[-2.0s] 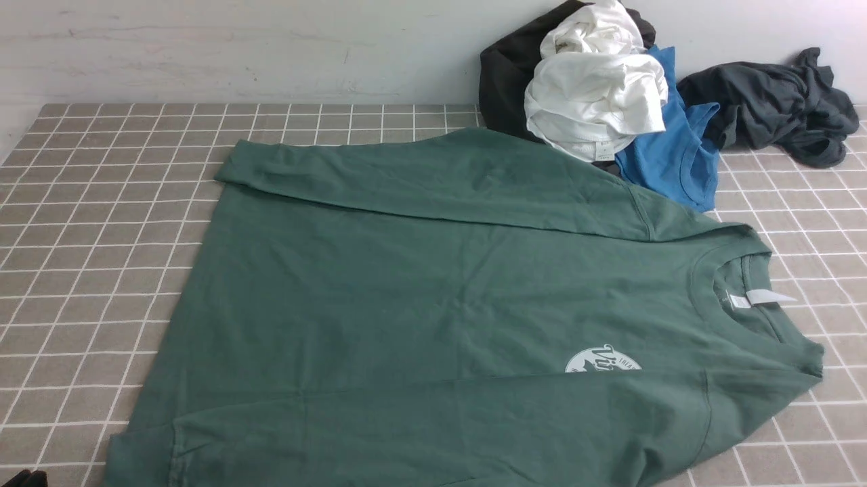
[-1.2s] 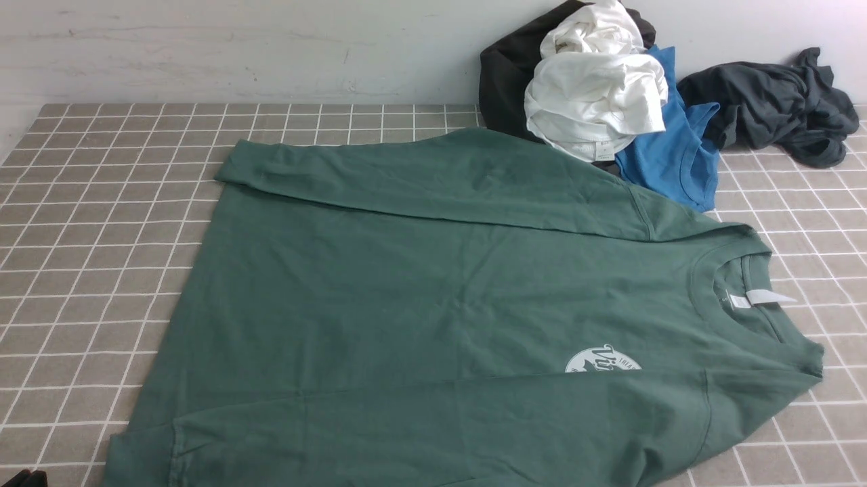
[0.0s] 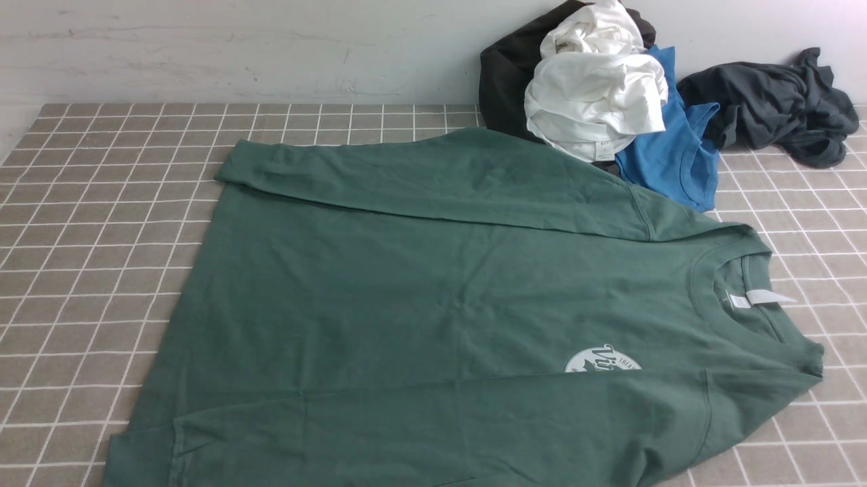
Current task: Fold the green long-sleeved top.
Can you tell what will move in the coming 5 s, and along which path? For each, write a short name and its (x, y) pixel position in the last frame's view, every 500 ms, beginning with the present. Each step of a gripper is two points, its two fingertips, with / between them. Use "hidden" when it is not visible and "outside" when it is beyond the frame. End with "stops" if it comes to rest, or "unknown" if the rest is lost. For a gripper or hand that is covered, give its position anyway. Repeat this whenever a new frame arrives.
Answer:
robot's left gripper: outside (117, 366)/(145, 366) (111, 464)/(169, 455) (141, 430)/(150, 429) (176, 157)/(178, 157) (201, 206)/(224, 205) (213, 175)/(246, 169) (228, 172)/(230, 172) (184, 132)/(184, 132) (205, 160)/(239, 159) (239, 166)/(242, 166)
robot's right gripper: outside (823, 420)/(824, 420) (718, 408)/(719, 408) (715, 404)/(716, 404) (715, 396)/(716, 396) (711, 395)/(712, 395) (709, 383)/(709, 383) stops

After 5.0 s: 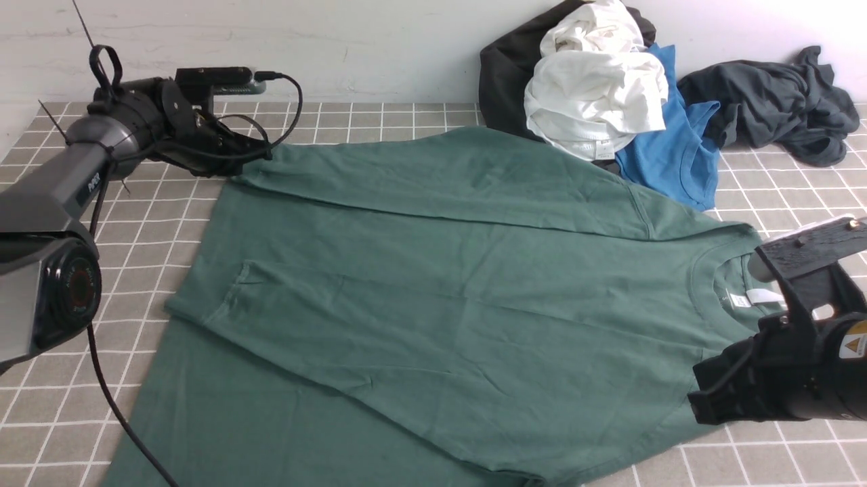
green long-sleeved top: (440, 318) (440, 322) (439, 329) (439, 330) (439, 330) (444, 327) (450, 324) (454, 314) (449, 279) (453, 254) (455, 246)
robot's left gripper: (239, 166)/(242, 166) (198, 125)/(202, 125) (172, 307)/(178, 308) (126, 380)/(170, 404) outside (137, 453)/(137, 455) (149, 414)/(150, 415) (165, 419)/(166, 420) (126, 313)/(128, 313) (225, 150)/(226, 150) (204, 148)/(237, 152)
robot's right gripper: (707, 377)/(707, 376) (707, 379)/(708, 379) (705, 381)/(705, 381) (704, 428)/(704, 428) (659, 446)/(659, 446) (653, 451)/(653, 451) (697, 440)/(706, 394) (706, 430)/(707, 415) (726, 324)/(726, 324) (650, 192)/(651, 192) (632, 149)/(655, 141)

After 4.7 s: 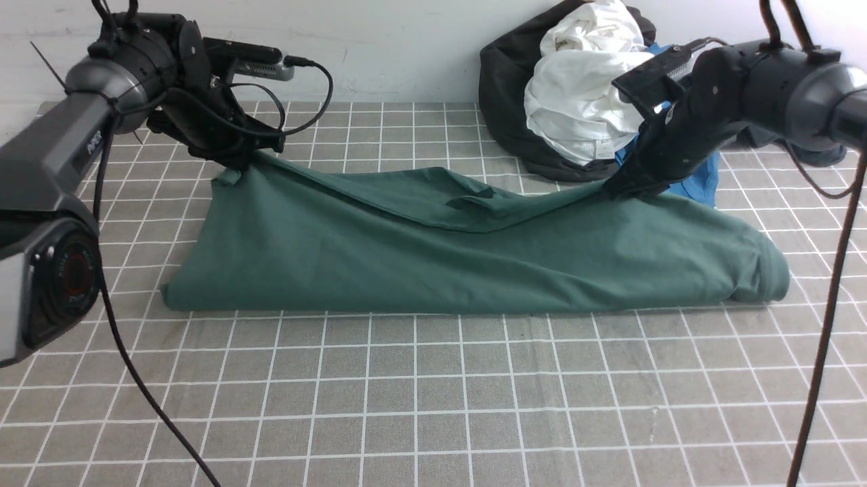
green long-sleeved top: (457, 246) (454, 246) (452, 245) (451, 245) (451, 245) (451, 245) (450, 245) (450, 245) (433, 252) stops
robot's left gripper: (238, 161)/(247, 163) (223, 152)/(247, 155) (285, 106)/(285, 107) (237, 90)/(238, 90) (120, 320)/(120, 320) (122, 348)/(122, 348) (120, 355)/(120, 355) (132, 346)/(132, 346) (136, 344)/(137, 344) (146, 340)/(146, 340) (115, 285)/(116, 285)
robot's right gripper: (633, 189)/(641, 184) (546, 197)/(548, 196) (533, 176)/(533, 176) (592, 172)/(593, 172) (746, 243)/(776, 242) (727, 278)/(757, 282) (863, 193)/(866, 192) (460, 150)/(462, 150) (323, 199)/(337, 199) (347, 240)/(359, 238) (303, 215)/(303, 215)

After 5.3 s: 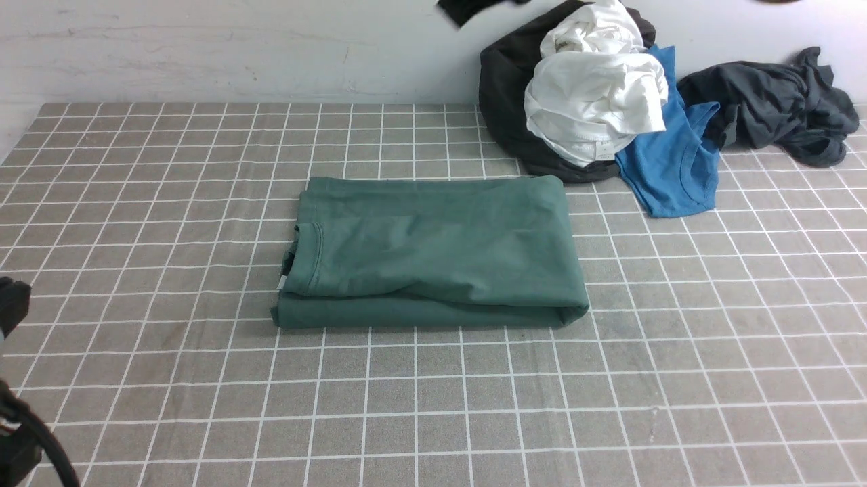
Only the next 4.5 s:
robot's left gripper: (15, 294)/(16, 294) (12, 351)/(13, 352) (16, 358)/(16, 358) (16, 359)/(17, 359) (17, 360)/(18, 360) (20, 365)/(20, 365) (20, 401)/(21, 401) (41, 475)/(42, 475) outside outside
robot's right gripper: outside (743, 64)/(744, 63) (743, 354)/(743, 354) outside outside outside stops

